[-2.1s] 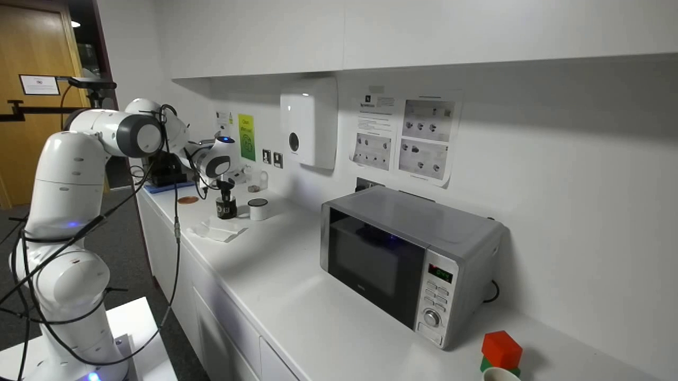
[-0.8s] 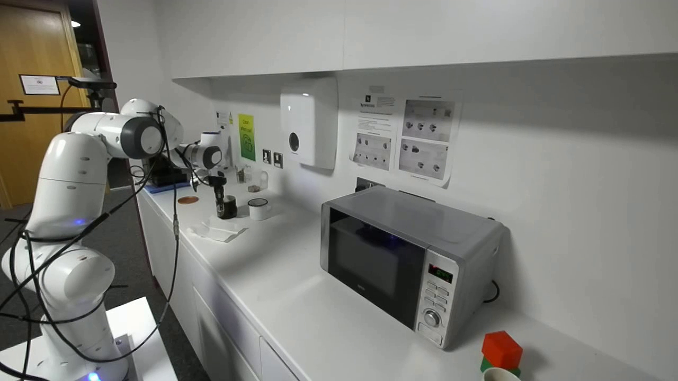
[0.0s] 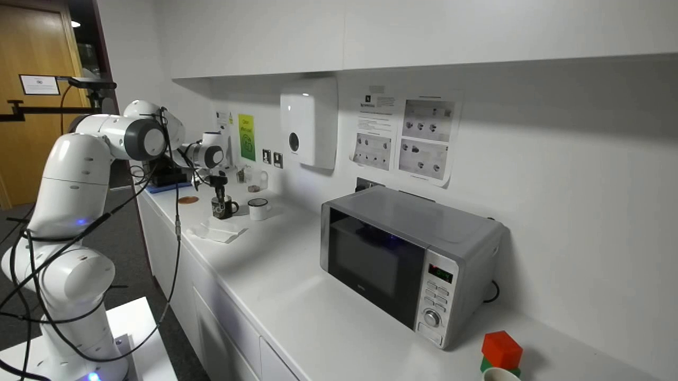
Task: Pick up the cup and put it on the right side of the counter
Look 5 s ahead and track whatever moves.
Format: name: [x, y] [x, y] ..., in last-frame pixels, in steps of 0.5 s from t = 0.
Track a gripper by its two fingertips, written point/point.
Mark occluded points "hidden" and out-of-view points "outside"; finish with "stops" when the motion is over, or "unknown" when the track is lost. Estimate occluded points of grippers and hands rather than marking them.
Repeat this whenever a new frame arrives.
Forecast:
black patterned mug: [224, 207] [221, 198] [219, 184] [225, 189] [230, 195] [236, 205] [237, 208] [239, 212] [249, 215] [258, 224] [266, 235]
gripper: [223, 208]/[223, 208] [221, 200]/[221, 199] [220, 184]/[220, 183] [226, 187]/[225, 187] [230, 194]/[230, 193] [234, 207]/[234, 206] [235, 210]/[235, 209] [235, 214]/[235, 213] [244, 218]/[245, 217] [255, 225]/[256, 223] [260, 235]/[261, 234]

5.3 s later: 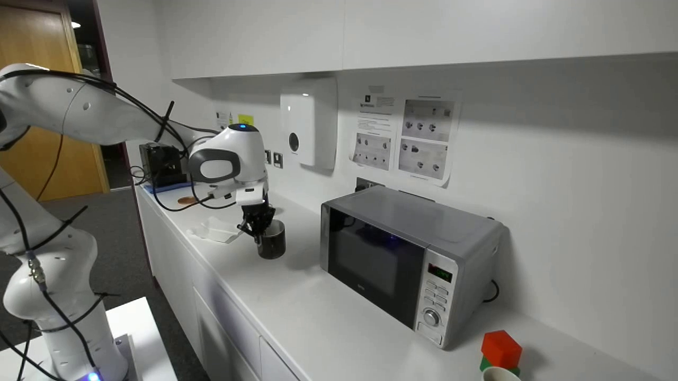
black patterned mug: [270, 240] [271, 246] [272, 249] [283, 254] [295, 262] [307, 271] [317, 286] [325, 301] stops
gripper: [261, 244]/[263, 242] [261, 251]/[263, 249] [262, 253]/[264, 252] [271, 257]/[273, 255] [281, 263]/[284, 262] [291, 273]/[295, 272] [303, 290]/[306, 289] [308, 299]/[312, 299] stops

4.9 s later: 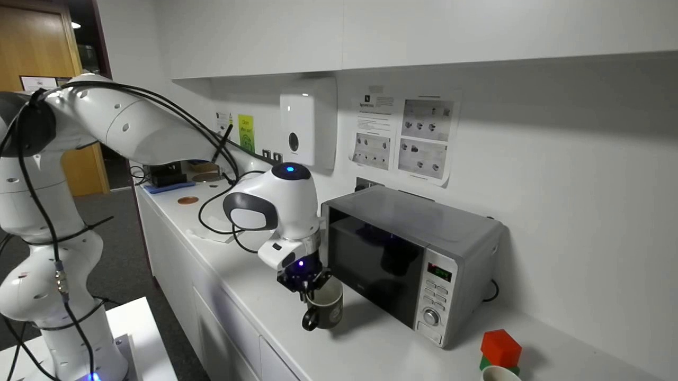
black patterned mug: [323, 304] [339, 312] [355, 320] [371, 329] [390, 355] [405, 363] [410, 370] [409, 374] [408, 378] [393, 375] [388, 371]
gripper: [306, 302]/[310, 301] [312, 303]/[315, 303] [334, 307]/[337, 307] [351, 323]/[355, 323] [369, 347]/[373, 348] [384, 362]/[388, 362] [388, 375]/[393, 375] outside outside [365, 380]/outside [363, 372]/[367, 374]

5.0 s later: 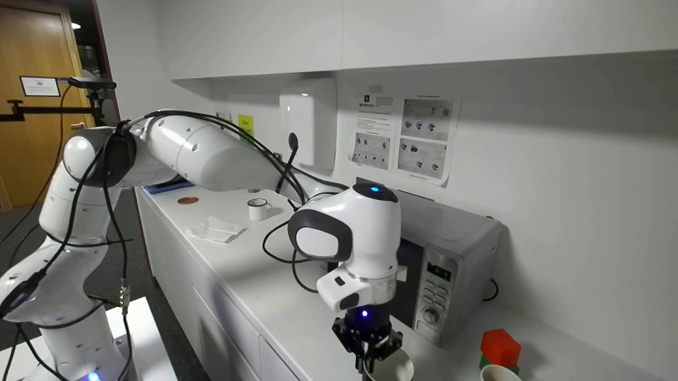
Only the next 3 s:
gripper: [363, 372]/[367, 374] [362, 379]/[366, 380] [358, 378]/outside [353, 369]/outside [361, 357]/[410, 370] [353, 313]/[399, 321] [320, 303]/[363, 302]

